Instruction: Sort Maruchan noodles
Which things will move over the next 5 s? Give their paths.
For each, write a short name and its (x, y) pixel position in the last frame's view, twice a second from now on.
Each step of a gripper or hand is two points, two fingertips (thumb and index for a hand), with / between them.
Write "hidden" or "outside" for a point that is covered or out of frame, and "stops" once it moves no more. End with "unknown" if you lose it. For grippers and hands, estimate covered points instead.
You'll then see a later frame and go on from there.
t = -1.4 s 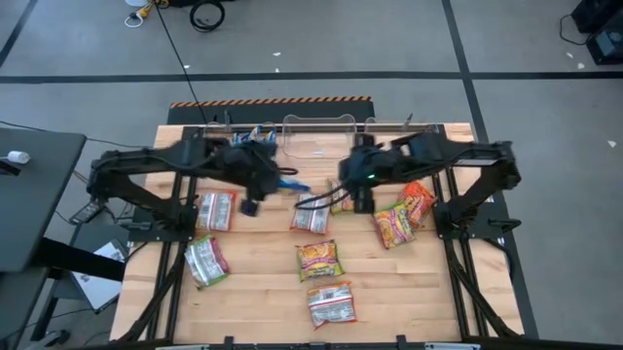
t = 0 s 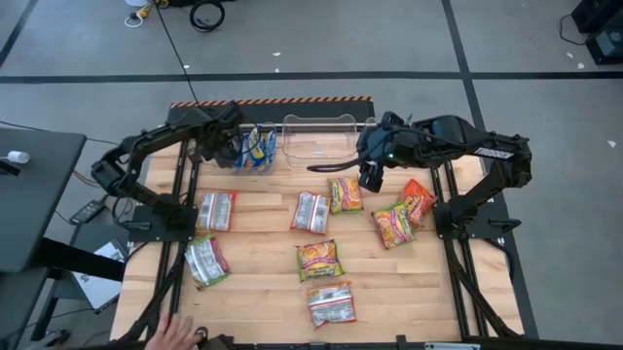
human hand: (201, 336)/(189, 317) (204, 336)/(177, 312) (207, 332)/(184, 307) (211, 328)/(190, 306) (210, 333)/(181, 315) outside outside outside outside outside outside
robot's left gripper: (223, 151)/(215, 155) (228, 154)/(219, 159) (224, 155)/(215, 158) (226, 155)/(216, 158) (229, 148)/(217, 155) (233, 149)/(221, 158) (246, 191)/(248, 207) (287, 209)/(297, 216) (290, 220)/(301, 220) (290, 219)/(302, 219) (295, 213)/(297, 214)
robot's right gripper: (354, 162)/(362, 142) (353, 168)/(360, 148) (353, 177)/(359, 156) (354, 195)/(359, 173) (354, 192)/(358, 170) (354, 214)/(357, 194) (352, 246)/(351, 226) (354, 259)/(354, 239) (368, 272)/(370, 251) (369, 269)/(371, 249) (357, 250)/(360, 230)

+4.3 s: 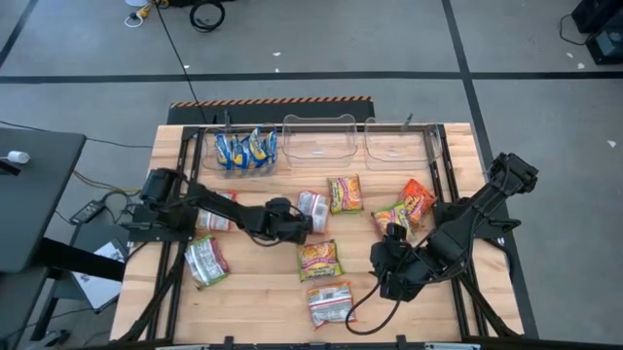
red and white noodle packet: (311, 212) (311, 210) (308, 198) (305, 187) (303, 176) (303, 172) (302, 163) (301, 152) (300, 142) (296, 143) (292, 143)
robot's left gripper: (291, 221)/(303, 221) (293, 220)/(302, 221) (297, 197)/(297, 197) (294, 175)/(294, 175) (299, 166)/(299, 166) (299, 162)/(299, 164) (235, 145)/(242, 160) (206, 150)/(213, 163) (215, 150)/(222, 163) (211, 151)/(218, 165) (204, 162)/(209, 175)
robot's right gripper: (370, 272)/(373, 252) (362, 257)/(365, 237) (351, 229)/(356, 209) (323, 186)/(328, 163) (304, 183)/(309, 164) (304, 177)/(307, 169) (304, 147)/(311, 144) (303, 131)/(311, 131) (294, 145)/(304, 146) (282, 141)/(297, 142) (279, 144)/(291, 143)

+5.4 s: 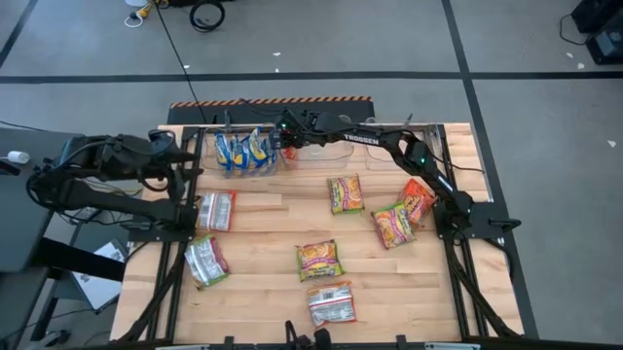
robot's left gripper: (201, 158)/(206, 171) (201, 158)/(206, 171) (203, 165)/(208, 177) (206, 168)/(211, 180) (212, 187)/(219, 197) (226, 210)/(234, 216) (231, 211)/(239, 216) (210, 214)/(225, 217) (217, 210)/(230, 213) (222, 213)/(234, 215) (227, 215)/(237, 217)
robot's right gripper: (284, 141)/(291, 140) (296, 134)/(297, 134) (293, 138)/(299, 137) (288, 134)/(295, 132) (288, 131)/(295, 127) (330, 123)/(338, 116) (358, 123)/(365, 115) (355, 137)/(361, 128) (356, 133)/(363, 124) (356, 132)/(363, 123) (348, 144)/(354, 135)

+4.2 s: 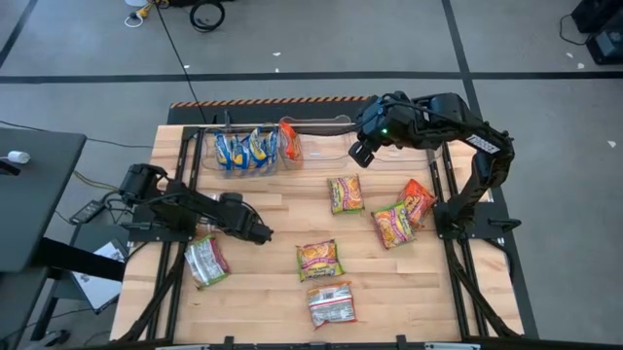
red and white noodle packet: (208, 211) (210, 213) (212, 215) (240, 221) (285, 229) (305, 230) (303, 228) (303, 228) (303, 228) (304, 224) (309, 192)
pink and green noodle packet: (319, 261) (319, 261) (319, 261) (319, 261) (319, 261) (319, 261) (333, 266) stops
robot's left gripper: (221, 214)/(233, 216) (230, 215)/(242, 217) (226, 216)/(234, 218) (226, 219)/(226, 219) (276, 209)/(277, 209) (294, 231)/(297, 238) (320, 246)/(325, 260) (305, 239)/(309, 253) (305, 235)/(308, 248) (302, 233)/(302, 238) (318, 209)/(318, 210)
robot's right gripper: (356, 132)/(363, 123) (356, 131)/(362, 122) (338, 173)/(342, 163) (345, 217)/(347, 207) (364, 224)/(366, 214) (380, 236)/(383, 226) (383, 243)/(387, 233) (382, 241)/(386, 231) (384, 246)/(388, 235) (384, 241)/(387, 231) (390, 207)/(394, 197)

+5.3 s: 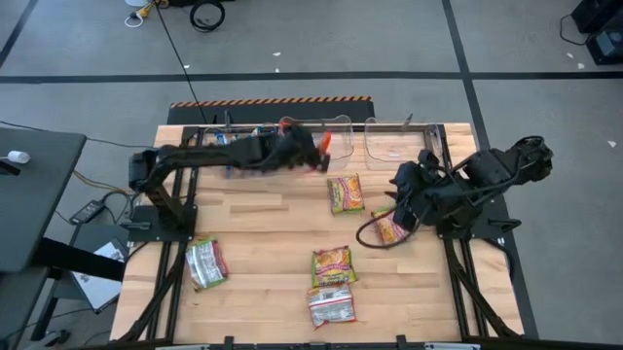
blue snack packet: (223, 152) (223, 152) (215, 153) (213, 153) (211, 153) stops
red and white noodle packet: (290, 142) (290, 143) (285, 145) (280, 146) (278, 146) (275, 146) (274, 146) (275, 146) (276, 146) (278, 146) (283, 146)
red and white noodle packet: (312, 151) (308, 130) (305, 138) (292, 145) (290, 145) (287, 146) (287, 146) (288, 145) (288, 145) (290, 144) (296, 145)
clear plastic bin: (240, 151) (240, 151) (233, 152) (231, 152) stops
clear plastic bin: (316, 142) (316, 142) (309, 145) (307, 145) (304, 145) (302, 145) (301, 145) (302, 145) (303, 145) (306, 145) (312, 147)
blue snack packet: (239, 153) (239, 153) (232, 154) (230, 154) (228, 154) stops
blue snack packet: (257, 148) (257, 148) (249, 149) (247, 150) stops
robot's left gripper: (317, 153)/(318, 154) (310, 129)/(311, 128) (306, 137)/(307, 137) (292, 138)/(293, 138) (287, 139)/(289, 140) (281, 137)/(283, 138) (277, 139)/(279, 141) (279, 140)/(281, 142) (276, 143)/(278, 145) (274, 134)/(276, 137) (251, 139)/(253, 141)
robot's right gripper: (386, 192)/(390, 182) (375, 178)/(379, 168) (365, 164)/(370, 155) (362, 172)/(366, 163) (357, 169)/(361, 160) (348, 178)/(352, 168) (340, 179)/(345, 169) (327, 163)/(333, 155) (331, 149)/(340, 145) (338, 148)/(346, 144) (348, 154)/(357, 150)

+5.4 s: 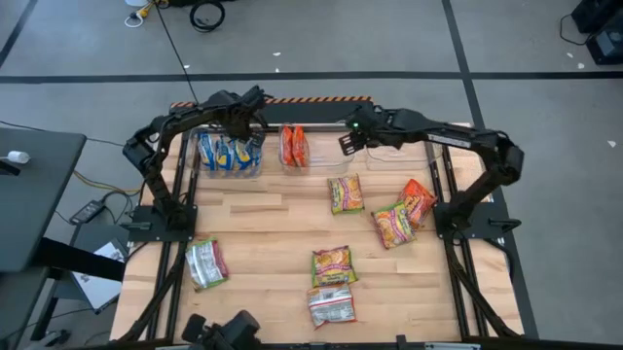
blue snack packet: (207, 153) (211, 153) (213, 153) (214, 158) stops
pink and green noodle packet: (393, 226) (393, 226) (393, 226) (393, 226) (393, 226) (393, 226) (393, 226) (393, 226) (393, 226) (393, 226) (368, 242)
clear plastic bin: (227, 153) (231, 154) (234, 155) (234, 159) stops
blue snack packet: (225, 155) (228, 155) (229, 156) (230, 160) stops
blue snack packet: (242, 151) (246, 153) (248, 154) (248, 158) (248, 164) stops
blue snack packet: (256, 150) (260, 152) (263, 154) (263, 158) (263, 164) stops
robot's left gripper: (238, 139)/(241, 141) (255, 146)/(258, 147) (240, 140)/(243, 142) (230, 172)/(233, 174) (230, 155)/(233, 156) (236, 148)/(239, 149) (255, 160)/(258, 161) (234, 164)/(237, 166) (246, 156)/(249, 157) (256, 176)/(259, 179) (252, 179)/(254, 182)
robot's right gripper: (355, 139)/(364, 135) (360, 133)/(370, 129) (359, 137)/(368, 132) (358, 145)/(367, 140) (358, 145)/(367, 140) (357, 148)/(366, 142) (357, 157)/(366, 150) (358, 168)/(365, 160) (374, 215)/(380, 206) (401, 216)/(410, 208) (375, 234)/(383, 230)

